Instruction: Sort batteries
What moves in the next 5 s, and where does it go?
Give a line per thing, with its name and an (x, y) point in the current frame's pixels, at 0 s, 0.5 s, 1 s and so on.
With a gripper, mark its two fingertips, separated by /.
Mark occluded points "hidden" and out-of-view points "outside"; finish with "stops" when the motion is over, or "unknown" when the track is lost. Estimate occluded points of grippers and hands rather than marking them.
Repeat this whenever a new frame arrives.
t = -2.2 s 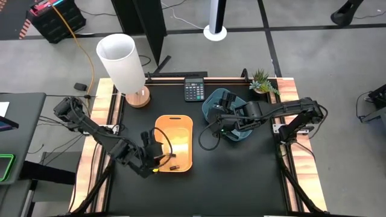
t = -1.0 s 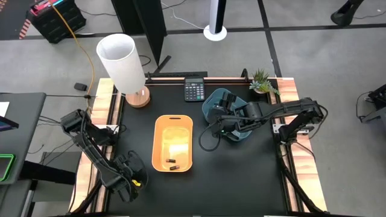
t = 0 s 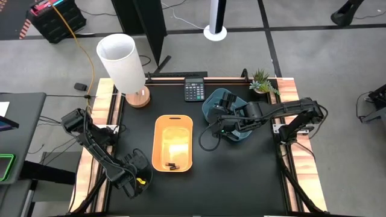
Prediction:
blue plastic bin: (231, 115) (231, 115) (231, 115) (231, 115) (231, 115) (231, 115) (231, 115) (230, 115) (225, 115) (221, 116) (217, 117)
black and copper battery: hidden hidden (152, 157) (160, 145) (170, 135) (172, 133) (170, 130) stops
silver and black battery: hidden hidden hidden hidden hidden hidden (230, 110) (229, 110) (223, 113) (217, 116) (212, 119)
silver and black battery: hidden hidden hidden hidden hidden hidden (235, 125) (235, 125) (231, 125) (227, 125) (224, 125)
left gripper: (142, 175)/(144, 178) (147, 167)/(148, 170) (151, 158)/(152, 162) (162, 143)/(162, 146) (171, 134)/(172, 137) (166, 132)/(168, 135) (157, 131)/(158, 135) (156, 133)/(157, 136) stops
right gripper: (215, 110)/(217, 102) (214, 111)/(217, 103) (214, 111)/(217, 103) (213, 113)/(216, 105) (214, 118)/(216, 110) (227, 118)/(228, 111) (243, 114)/(245, 109) (246, 107)/(248, 105) (242, 112)/(243, 110) (238, 118)/(238, 115) (234, 123)/(234, 121)

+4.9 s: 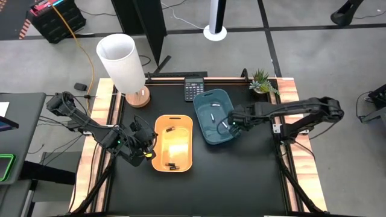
blue plastic bin: (217, 116) (218, 118) (219, 119) (220, 122) (222, 128) (223, 133) (224, 135) (224, 135) (224, 135) (222, 136) (218, 138)
silver and black battery: (215, 105) (216, 107) (218, 109) (220, 113) (223, 121) (226, 129) (226, 128) (226, 123) (226, 123) (223, 124) (217, 125)
silver and black battery: (212, 118) (210, 121) (207, 123) (206, 127) (207, 131) (208, 135) (209, 136) (209, 136) (209, 136) (207, 138) (205, 141)
silver and black battery: (224, 125) hidden hidden hidden hidden (232, 144) (232, 144) (233, 145) (233, 145) (230, 145) (226, 147)
left gripper: (156, 134)/(157, 137) (156, 134)/(157, 136) (157, 133)/(158, 135) (158, 133)/(159, 135) (158, 133)/(159, 135) (158, 133)/(159, 135) (158, 132)/(159, 135) (156, 131)/(158, 133) (150, 136)/(151, 138) (149, 141)/(150, 143) (152, 143)/(153, 145)
right gripper: (234, 122)/(234, 119) (234, 128)/(234, 126) (233, 135)/(233, 132) (233, 142)/(233, 139) (234, 149)/(233, 146) (234, 156)/(234, 153) (234, 153)/(233, 150) (231, 140)/(231, 138) (241, 138)/(241, 135) (242, 140)/(241, 137) (237, 141)/(236, 138)

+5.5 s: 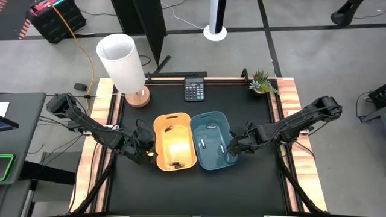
silver and black battery: (203, 143) (212, 141) (218, 139) hidden (219, 138) (219, 136) stops
right gripper: (232, 142)/(231, 140) (230, 140)/(230, 137) (220, 127)/(220, 125) (208, 122)/(209, 119) (202, 120)/(202, 117) (199, 118)/(199, 116) (198, 118)/(199, 115) (201, 121)/(201, 119) (223, 119)/(223, 116) (231, 132)/(230, 129) (233, 150)/(232, 148)

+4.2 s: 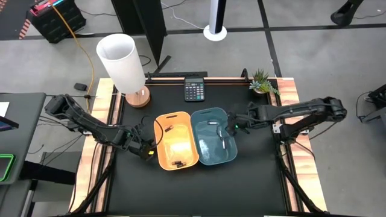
orange plastic bin: (176, 140) (176, 140) (176, 140) (175, 140) (172, 140) (168, 139) stops
blue plastic bin: (213, 136) (213, 136) (213, 136) (212, 137) (210, 138) (207, 139) stops
black and copper battery: (176, 163) (176, 163) (176, 163) (175, 162) (171, 162) (166, 159) stops
black and copper battery: (182, 165) (182, 165) (182, 165) (180, 165) (176, 165) (171, 163) stops
silver and black battery: (221, 135) (221, 135) (221, 135) (220, 135) (219, 137) (213, 138) (208, 139) (206, 139) stops
silver and black battery: (224, 144) (224, 144) (224, 144) (223, 145) (220, 147) (215, 148) stops
left gripper: (154, 149)/(154, 152) (154, 149)/(154, 152) (152, 150)/(152, 152) (152, 150)/(152, 153) (151, 150)/(151, 153) (150, 150)/(150, 153) (146, 150)/(146, 153) (148, 141)/(148, 143) (151, 141)/(151, 143) (153, 135)/(153, 137) (151, 135)/(151, 137)
right gripper: (229, 118)/(229, 116) (232, 141)/(232, 138) (232, 152)/(231, 150) (229, 155)/(228, 152) (226, 157)/(225, 155) (223, 159)/(222, 157) (227, 153)/(226, 150) (222, 151)/(222, 149) (226, 134)/(226, 133) (229, 130)/(229, 128) (234, 127)/(234, 125)

